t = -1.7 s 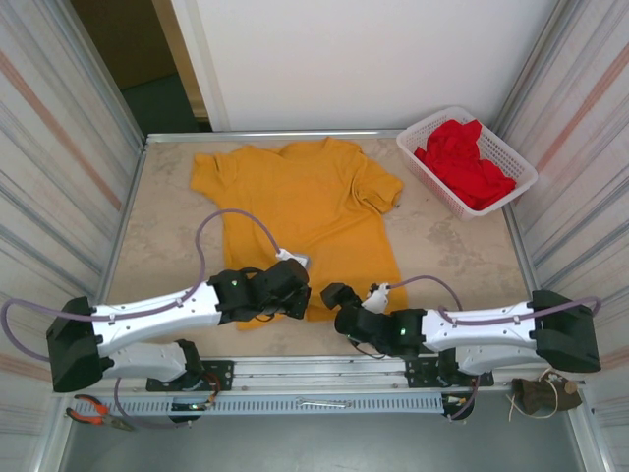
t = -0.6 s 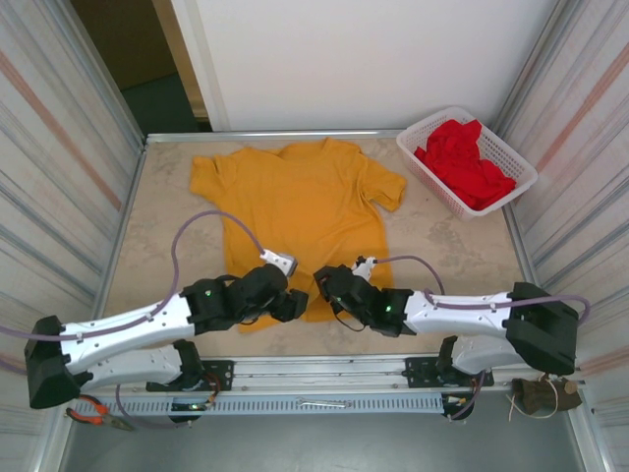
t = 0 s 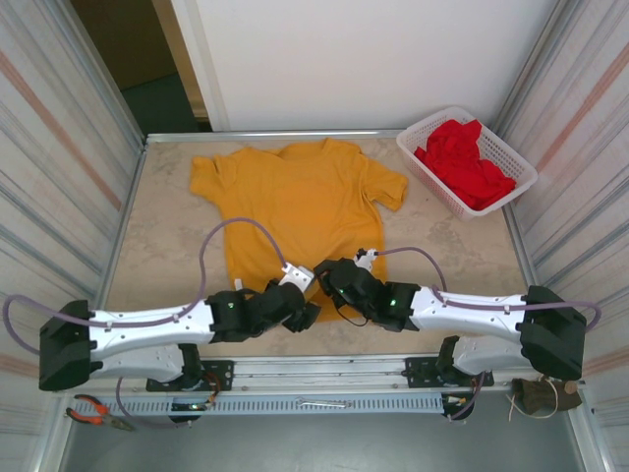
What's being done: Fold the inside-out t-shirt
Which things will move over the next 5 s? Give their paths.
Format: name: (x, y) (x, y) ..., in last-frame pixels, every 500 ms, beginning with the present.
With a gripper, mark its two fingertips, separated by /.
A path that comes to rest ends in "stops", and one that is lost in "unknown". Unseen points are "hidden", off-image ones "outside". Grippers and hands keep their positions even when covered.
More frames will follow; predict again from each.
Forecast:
orange t-shirt: (301, 223) (302, 223) (307, 223) (311, 232) (316, 236) (320, 239) (320, 244) (322, 245) (324, 242) (328, 238) (334, 238)
robot's left gripper: (293, 289)/(315, 305) (297, 274)/(298, 274) (305, 262)/(306, 262) (312, 264)/(313, 265) (325, 255)/(326, 256) (328, 251)/(329, 251) (356, 253)/(357, 254) (387, 249)/(388, 250) (394, 243)/(395, 243) (405, 239)/(406, 239) (433, 228)/(433, 228)
robot's right gripper: (317, 267)/(317, 267) (316, 261)/(320, 270) (320, 299)/(320, 299) (314, 272)/(315, 272) (308, 259)/(308, 259) (313, 251)/(314, 251) (312, 232)/(313, 233) (306, 223)/(307, 224) (307, 211)/(316, 224) (291, 189)/(304, 203) (323, 202)/(333, 215)

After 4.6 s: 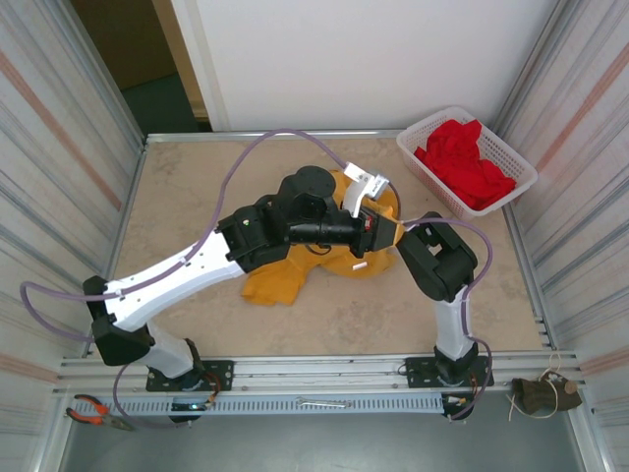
orange t-shirt: (329, 237) (335, 238) (340, 240) (346, 241) (343, 243) (340, 245) (333, 238) (326, 229) (318, 220) (320, 217) (322, 213)
robot's left gripper: (405, 237)/(406, 237) (445, 222)/(446, 223) (462, 229)/(463, 230) (430, 257)/(431, 258) (388, 251)/(389, 251) (371, 238)/(371, 238) (370, 238)/(370, 238) (318, 200)/(319, 200) (247, 188)/(248, 188) (239, 203)/(251, 195) (259, 157)/(278, 158)
robot's right gripper: (293, 190)/(306, 204) (321, 200)/(331, 213) (309, 206)/(322, 218) (312, 205)/(326, 219) (316, 203)/(329, 218) (317, 201)/(332, 218) (333, 220)/(335, 222) (332, 224)/(332, 224) (323, 194)/(323, 194) (318, 159)/(318, 160) (320, 176)/(320, 176)

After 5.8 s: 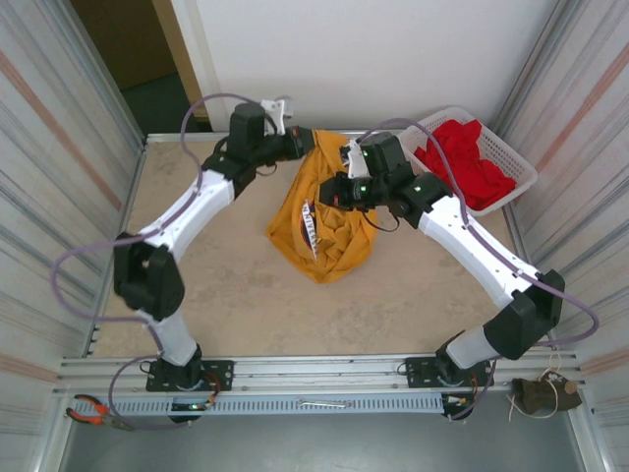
orange t-shirt: (322, 210) (325, 198) (336, 200) (347, 204) (308, 194) (286, 194) (304, 202) (315, 195) (324, 187) (334, 180) (338, 127)
robot's left gripper: (315, 138)/(316, 138) (286, 202)/(297, 198) (272, 162)/(291, 161) (307, 192)/(326, 193) (292, 116)/(293, 116) (314, 121)/(315, 121) (315, 124)/(316, 124) (292, 127)/(296, 125) (299, 168)/(313, 165) (328, 173)/(337, 172) (301, 43)/(302, 43)
robot's right gripper: (317, 196)/(318, 196) (358, 94)/(359, 94) (350, 109)/(350, 109) (350, 106)/(350, 106) (383, 145)/(390, 152) (340, 149)/(368, 149) (329, 145)/(335, 144) (346, 141)/(346, 141) (358, 132)/(358, 132) (359, 132)/(359, 132) (405, 54)/(405, 54)

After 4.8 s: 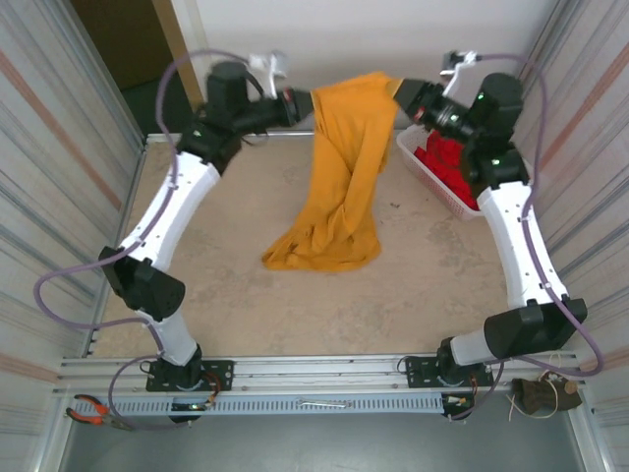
orange t-shirt: (340, 175) (330, 159) (316, 213) (323, 209) (338, 210) (341, 213) (338, 198) (329, 157) (327, 251) stops
robot's left gripper: (317, 101)/(318, 101) (305, 75)/(305, 75) (322, 149)/(323, 149) (343, 157)/(343, 157) (303, 190)/(320, 192) (325, 208)/(346, 215) (310, 145)/(310, 145) (288, 72)/(288, 72) (321, 201)/(321, 201) (341, 192)/(342, 192) (325, 178)/(328, 176)
robot's right gripper: (390, 85)/(391, 86) (386, 103)/(386, 103) (373, 175)/(397, 179) (340, 177)/(348, 175) (362, 170)/(363, 170) (359, 174)/(360, 174) (382, 167)/(382, 167) (395, 135)/(396, 135) (387, 238)/(389, 239) (359, 217)/(384, 213) (356, 218)/(356, 217)

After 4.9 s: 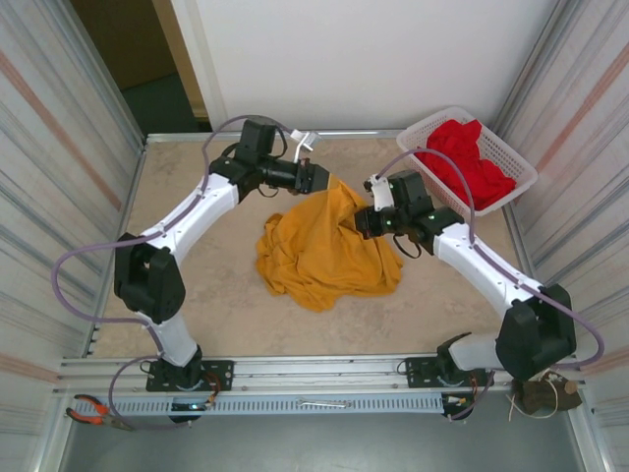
robot's left gripper: (335, 186)/(336, 185) (306, 221)/(321, 223) (324, 241)/(347, 251) (325, 205)/(325, 205) (340, 207)/(341, 207) (343, 212)/(344, 212) (325, 197)/(325, 197) (303, 201)/(313, 197) (327, 219)/(342, 217) (343, 233)/(355, 232) (334, 206)/(335, 206)
robot's right gripper: (355, 219)/(356, 219) (354, 223)/(355, 223) (356, 223)/(356, 223) (366, 220)/(367, 220) (367, 220)/(382, 223) (353, 225)/(371, 225) (359, 220)/(359, 220) (361, 218)/(361, 218) (361, 218)/(361, 218) (362, 218)/(362, 218) (378, 227)/(379, 227)

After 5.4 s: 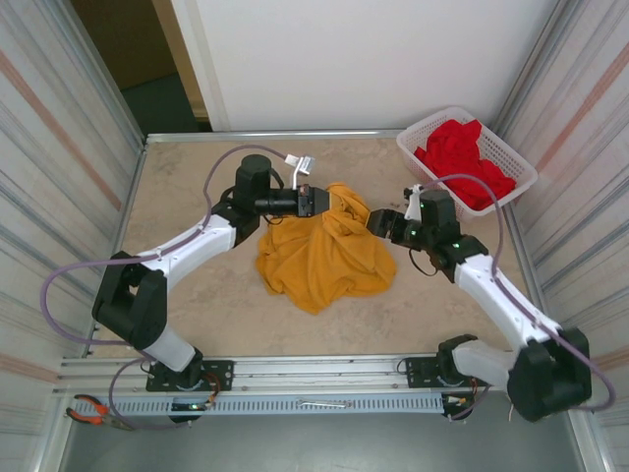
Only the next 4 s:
robot's left gripper: (339, 203)/(339, 203) (340, 204)/(340, 204) (315, 189)/(318, 188) (298, 201)/(309, 202) (328, 208)/(341, 214) (330, 213)/(346, 221) (340, 202)/(341, 203) (339, 193)/(339, 193) (339, 193)/(339, 193)
robot's right gripper: (369, 220)/(385, 225) (353, 213)/(372, 212) (355, 197)/(355, 197) (353, 199)/(353, 199) (355, 201)/(355, 201) (354, 203)/(355, 203) (355, 204)/(361, 205) (363, 205)/(377, 207) (348, 201)/(361, 200)

